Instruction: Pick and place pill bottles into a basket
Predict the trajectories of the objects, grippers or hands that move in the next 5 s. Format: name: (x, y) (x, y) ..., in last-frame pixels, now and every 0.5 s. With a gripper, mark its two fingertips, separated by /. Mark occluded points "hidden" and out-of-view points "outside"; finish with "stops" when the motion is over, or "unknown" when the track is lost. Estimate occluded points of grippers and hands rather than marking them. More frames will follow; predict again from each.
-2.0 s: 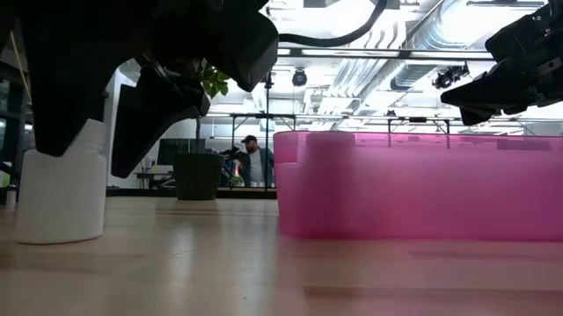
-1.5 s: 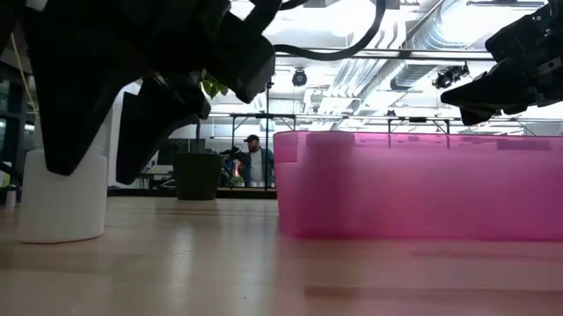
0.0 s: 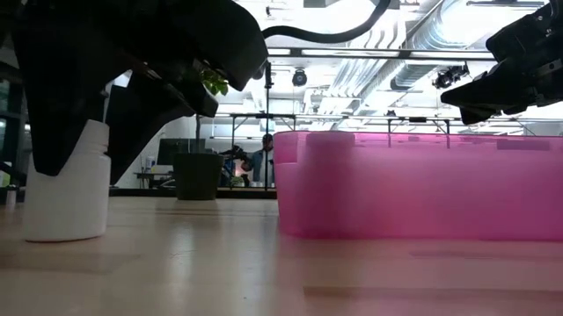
white pill bottle: (68, 178) (66, 178) (67, 165) (83, 154) (93, 142) (178, 98) (145, 146) (95, 190) (81, 195) (85, 195) (98, 193)
robot's left gripper: (110, 185)/(49, 178) (112, 185)/(52, 178) (108, 176)/(49, 168) (123, 163)/(67, 150) (134, 152)/(82, 136) (217, 96)/(192, 69) (227, 83)/(207, 58) (219, 92)/(199, 71) (121, 138)/(67, 130) (102, 123)/(81, 113) (105, 153)/(89, 153)

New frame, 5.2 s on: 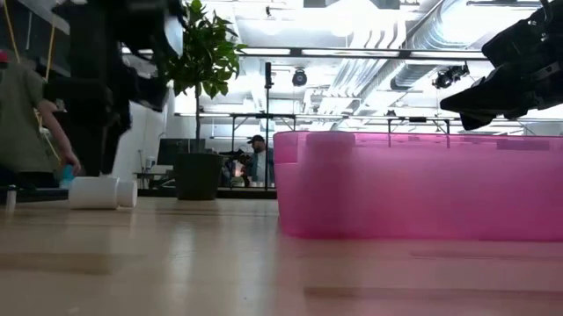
white pill bottle: (103, 193) (106, 193) (108, 193) (111, 193) (113, 192) (138, 186) (209, 151) (258, 88) (287, 63) (320, 50) (345, 44)
robot's left gripper: (109, 173)/(97, 175) (124, 197)/(113, 196) (126, 202)/(108, 202) (126, 202)/(107, 202) (124, 202)/(112, 202) (142, 199)/(138, 196) (219, 164)/(224, 152) (269, 97)/(276, 78) (285, 63)/(292, 41) (334, 58)/(343, 33) (351, 46)/(361, 20)

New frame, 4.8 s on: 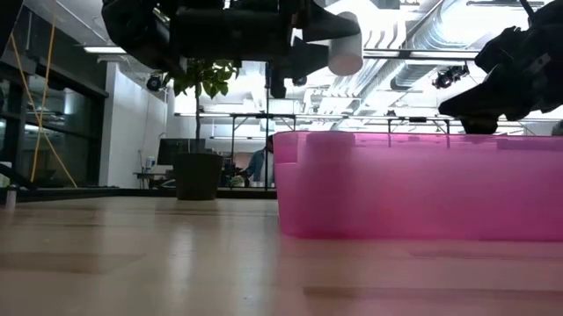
robot's left gripper: (350, 51)/(360, 25) (351, 49)/(361, 23) (351, 53)/(362, 27) (351, 53)/(362, 27) (351, 53)/(362, 27) (350, 53)/(361, 27) (350, 53)/(361, 28) (349, 55)/(361, 29) (350, 54)/(361, 29) (345, 63)/(364, 19) (318, 17)/outside
robot's right gripper: (441, 109)/(440, 110) (437, 88)/(432, 95) (439, 35)/(425, 60) (393, 11)/(385, 38) (368, 10)/(358, 40) (351, 19)/(342, 49) (343, 17)/(334, 48) (339, 27)/(334, 49) (339, 28)/(335, 44) stops

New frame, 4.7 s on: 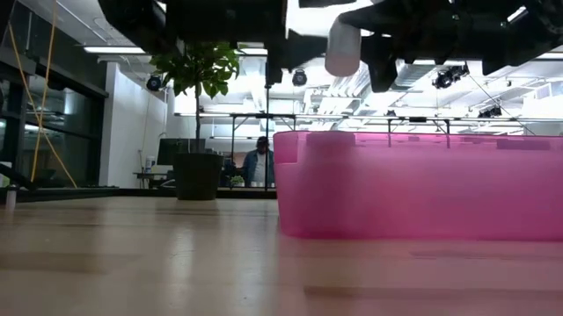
white pill bottle: (344, 45) (344, 47) (344, 49) (347, 48) (363, 31) (408, 13) (453, 6) (445, 39) (442, 78) (432, 116) (426, 143)
robot's left gripper: (344, 39)/outside outside (179, 12)/(177, 6) (150, 63)/(150, 61) (149, 73)/(149, 70) (149, 84)/(149, 78) (149, 84)/(149, 79) (149, 85)/(149, 81) stops
robot's right gripper: (339, 26)/(335, 42) (339, 27)/(335, 44) (339, 27)/(335, 43) (340, 28)/(335, 44) (347, 18)/(339, 36) outside outside/(431, 2) (436, 21)/(418, 38) (443, 58)/(424, 73) (421, 96)/(405, 107) (413, 124)/(397, 132)

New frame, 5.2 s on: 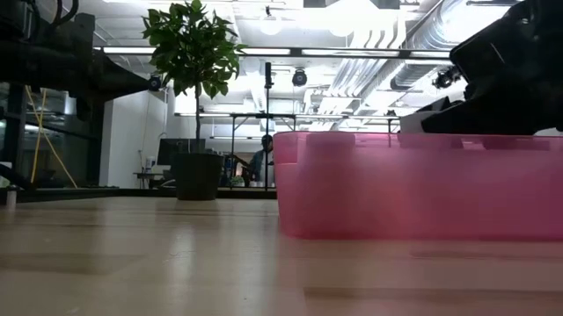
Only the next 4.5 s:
white pill bottle: (426, 151) (427, 162) (428, 173) (429, 182) stops
robot's left gripper: (147, 88)/(149, 83) (147, 89)/(149, 84) (148, 87)/(148, 85) (148, 87)/(148, 85) (148, 87)/(149, 83) (148, 87)/(149, 83) (150, 83)/(150, 82) (147, 71)/(146, 69) (147, 77)/(146, 75) (145, 79)/(143, 75)
robot's right gripper: (419, 132)/(401, 137) (421, 133)/(400, 138) (420, 132)/(398, 139) (402, 53)/(396, 61) (405, 60)/(405, 60) (444, 67)/(444, 67) (448, 52)/(448, 52) (447, 68)/(447, 68) (440, 74)/(440, 74) (441, 79)/(441, 79)

